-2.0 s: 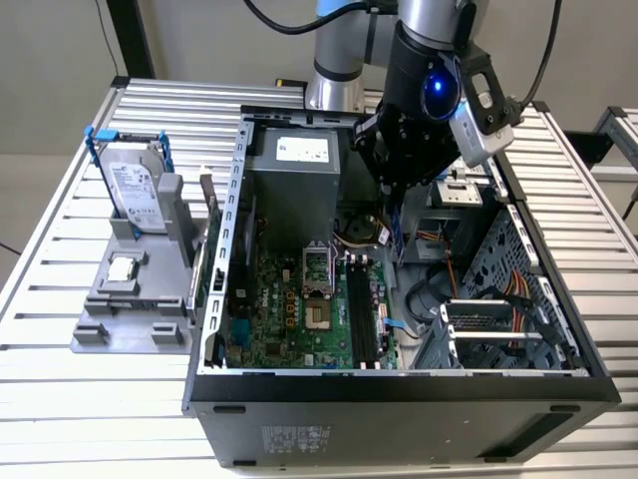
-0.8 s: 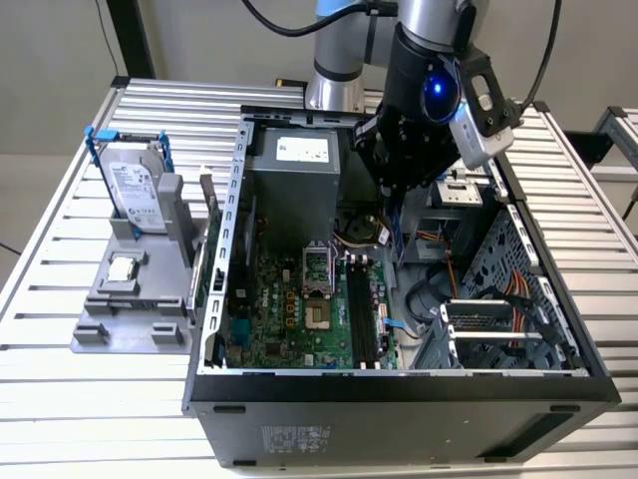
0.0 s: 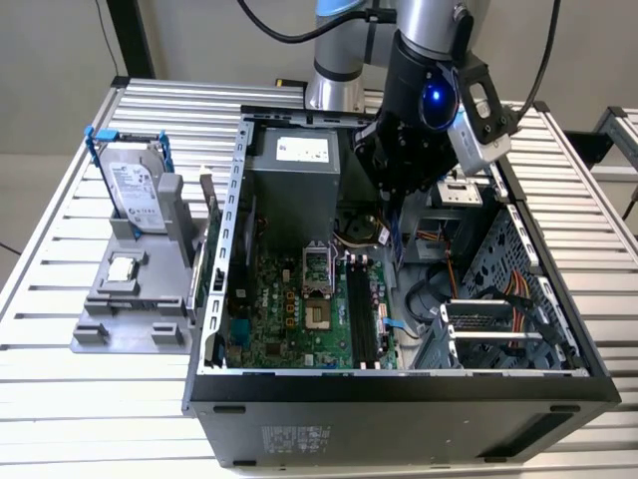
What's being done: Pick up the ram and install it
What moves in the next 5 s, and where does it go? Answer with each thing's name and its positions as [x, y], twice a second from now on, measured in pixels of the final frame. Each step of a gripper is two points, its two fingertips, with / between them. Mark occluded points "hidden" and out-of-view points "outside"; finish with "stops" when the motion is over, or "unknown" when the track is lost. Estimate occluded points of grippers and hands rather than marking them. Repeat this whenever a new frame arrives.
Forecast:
RAM stick: [395, 234] [395, 235] [395, 237] [395, 240] [394, 243] [394, 246] [392, 252] [391, 256] [389, 259] [388, 263] [387, 266]
black robot gripper: [388, 222]/[396, 222] [388, 223]/[396, 223] [388, 225]/[396, 225] [388, 228]/[396, 228] [387, 231]/[395, 231] [387, 235]/[395, 235] [385, 240]/[393, 240] [384, 244]/[392, 244] [383, 247]/[391, 247] [382, 251]/[390, 251] [381, 254]/[389, 254]

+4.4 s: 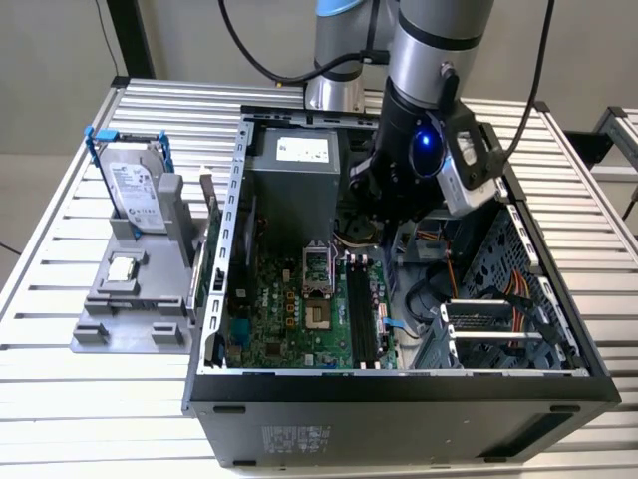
RAM stick: [388, 262] [387, 266] [386, 269] [386, 272] [385, 275] [385, 278] [385, 281] [385, 284] [385, 287] stops
black robot gripper: [382, 250]/[390, 250] [381, 254]/[389, 254] [381, 257]/[389, 257] [380, 260]/[388, 260] [380, 263]/[388, 263] [380, 266]/[388, 266] [380, 269]/[388, 269] [380, 272]/[388, 272] [380, 275]/[388, 275] stops

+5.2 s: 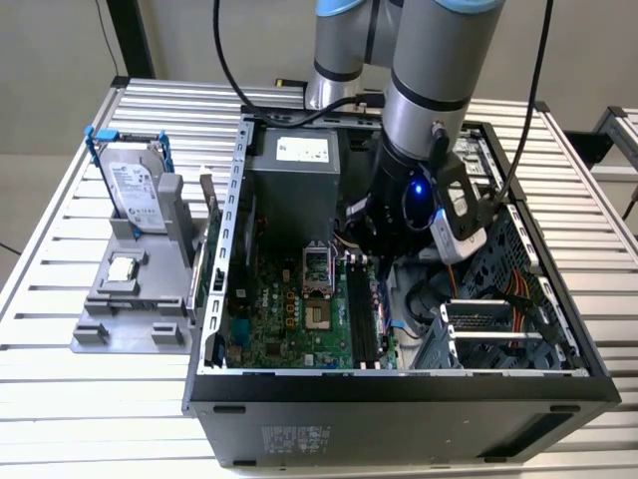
RAM stick: [384, 292] [383, 294] [383, 296] [383, 298] [382, 300] [381, 302] [380, 304] [380, 305] [379, 306] stops
black robot gripper: [379, 280]/[387, 280] [378, 283]/[386, 283] [378, 285]/[386, 285] [378, 287]/[386, 287] [377, 289]/[385, 289] [376, 291]/[384, 291] [375, 293]/[383, 293] [375, 295]/[383, 295] [374, 296]/[382, 296] stops

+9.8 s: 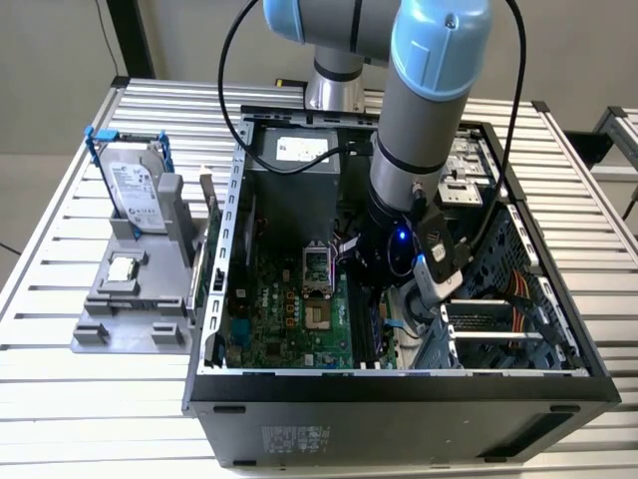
black robot gripper: [371, 306]/[378, 306] [371, 306]/[378, 306] [371, 306]/[378, 306] [371, 306]/[378, 306] [370, 307]/[377, 307] [369, 307]/[376, 307] [368, 307]/[376, 307] [363, 307]/[377, 307] [358, 304]/[377, 304] [357, 294]/[377, 294] [357, 281]/[378, 281]

